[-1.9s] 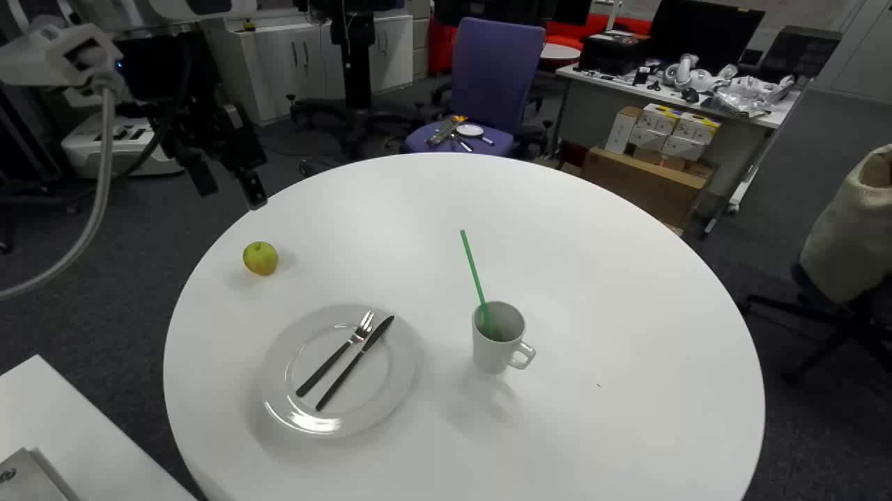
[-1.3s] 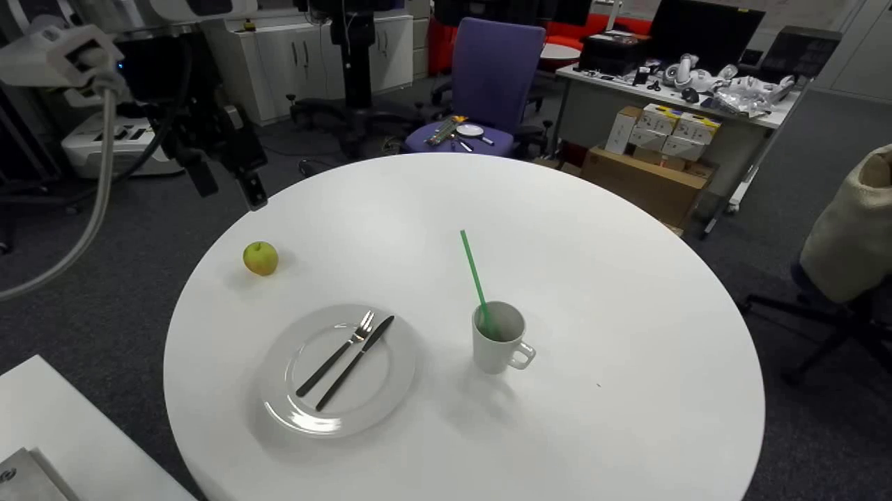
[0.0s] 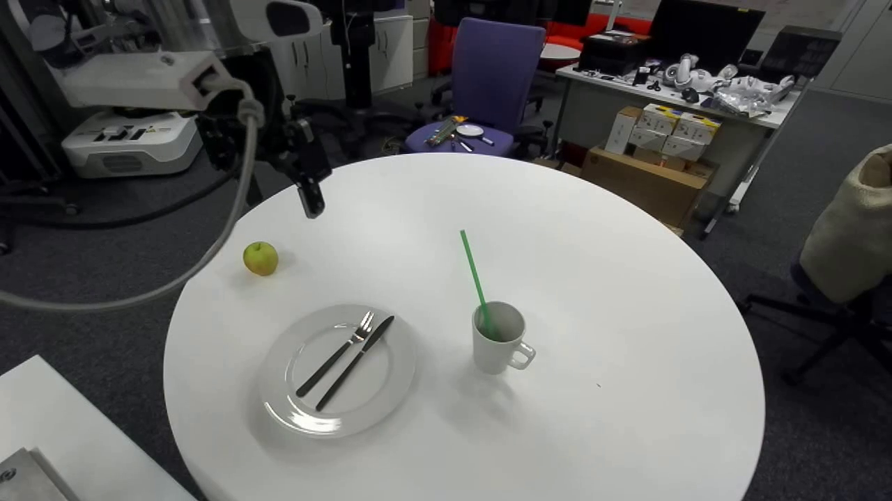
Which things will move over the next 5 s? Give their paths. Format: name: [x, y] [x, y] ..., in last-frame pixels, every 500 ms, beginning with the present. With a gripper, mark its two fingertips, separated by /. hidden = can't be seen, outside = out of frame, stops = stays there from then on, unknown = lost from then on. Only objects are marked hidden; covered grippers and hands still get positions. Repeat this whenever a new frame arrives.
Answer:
gripper: [319, 215]/[261, 205] [378, 233]/[317, 216] [383, 231]/[323, 214] [383, 253]/[327, 232] [404, 311]/[356, 285] [414, 334]/[368, 311] [419, 334]/[373, 311] [407, 346]/[362, 324] [378, 375]/[340, 353] [369, 378]/[343, 363] [367, 374]/[342, 359]

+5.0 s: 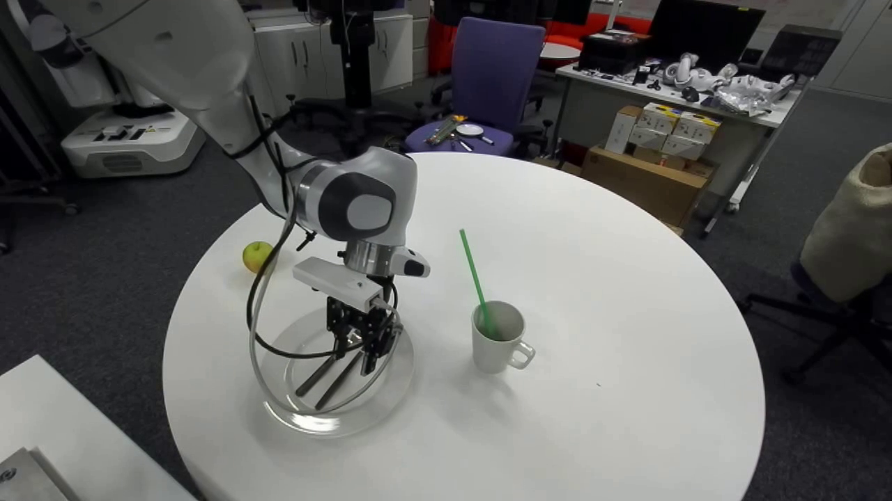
table knife: [355, 362] [355, 362] [355, 362] [355, 362] [355, 362] [359, 361] [363, 360] [370, 366] [385, 388] [401, 409] [413, 413]
gripper: [367, 374]/[342, 359] [373, 367]/[346, 351] [372, 366]/[347, 352] [372, 368]/[347, 354] [366, 369]/[351, 360] [360, 365]/[356, 363] [363, 364]/[359, 362] [376, 362]/[372, 359] [397, 383]/[392, 380] [410, 413]/[405, 410] [426, 404]/[420, 402]

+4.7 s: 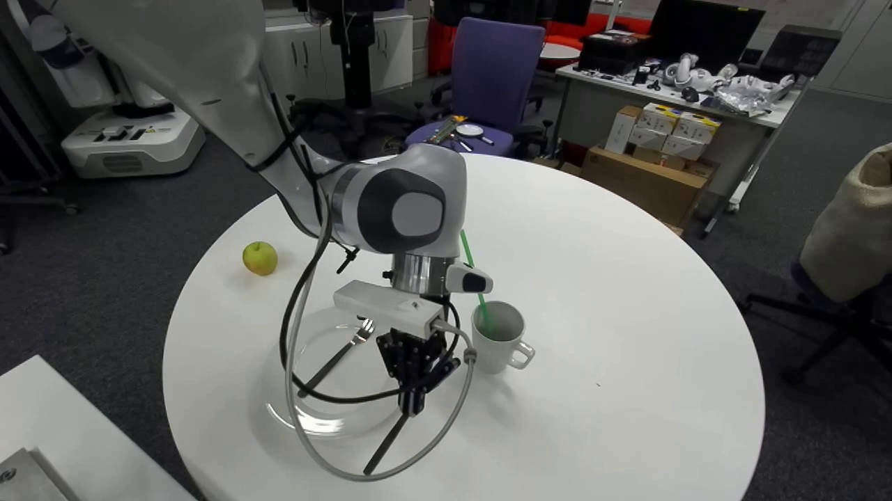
table knife: [406, 416] [417, 411] [429, 406] [426, 403] stops
green straw: [478, 287] [479, 287] [481, 287] [483, 287] [522, 299] [531, 307] stops
gripper: [415, 414]/[410, 412] [431, 400]/[425, 398] [438, 403]/[433, 401] [432, 405]/[427, 403] [429, 402]/[424, 400] [442, 402]/[413, 390] [453, 398]/[406, 379] [456, 391]/[409, 373] [430, 376]/[386, 354] [396, 365]/[353, 345] [362, 354]/[318, 341]

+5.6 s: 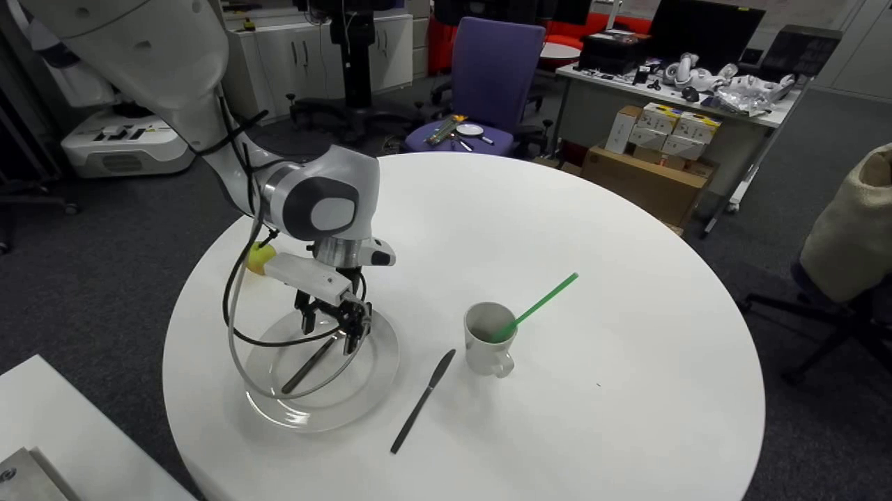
metal fork: [322, 351] [322, 350] [323, 350] [323, 348] [308, 322] [281, 304] [266, 299] [270, 302] stops
gripper: [348, 353]/[311, 335] [346, 351]/[323, 335] [338, 345]/[334, 342] [338, 343]/[334, 340] [325, 315]/[321, 313] [289, 299]/[285, 298] [274, 293]/[270, 291] [282, 299]/[279, 297] [289, 305]/[286, 303] [298, 306]/[282, 296] [302, 302]/[273, 285]

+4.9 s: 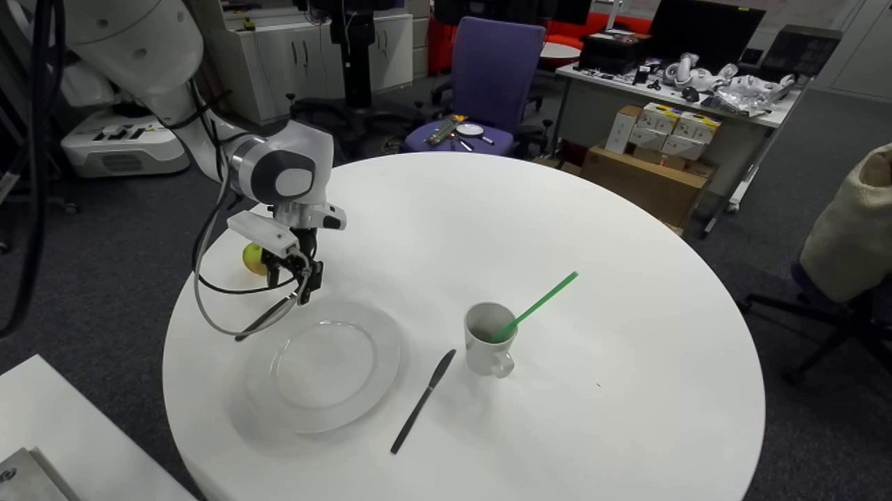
gripper: [303, 304]/[275, 287] [300, 302]/[272, 286] [290, 312]/[263, 295] [284, 320]/[257, 304] [290, 324]/[264, 307] [293, 325]/[266, 307] [299, 304]/[269, 287] [317, 281]/[283, 263] [393, 333]/[356, 307] stops

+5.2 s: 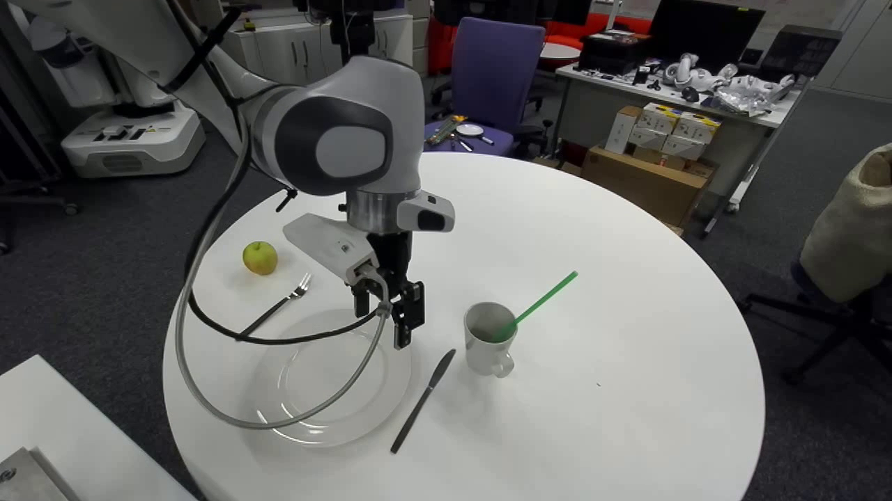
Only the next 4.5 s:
gripper: [402, 346]/[365, 318] [435, 365]/[392, 337] [445, 386]/[415, 375] [436, 391]/[402, 373] [439, 386]/[413, 365] [455, 388]/[422, 362] [457, 397]/[425, 373] [448, 411]/[416, 389] [442, 417]/[412, 398] [434, 415]/[418, 404]

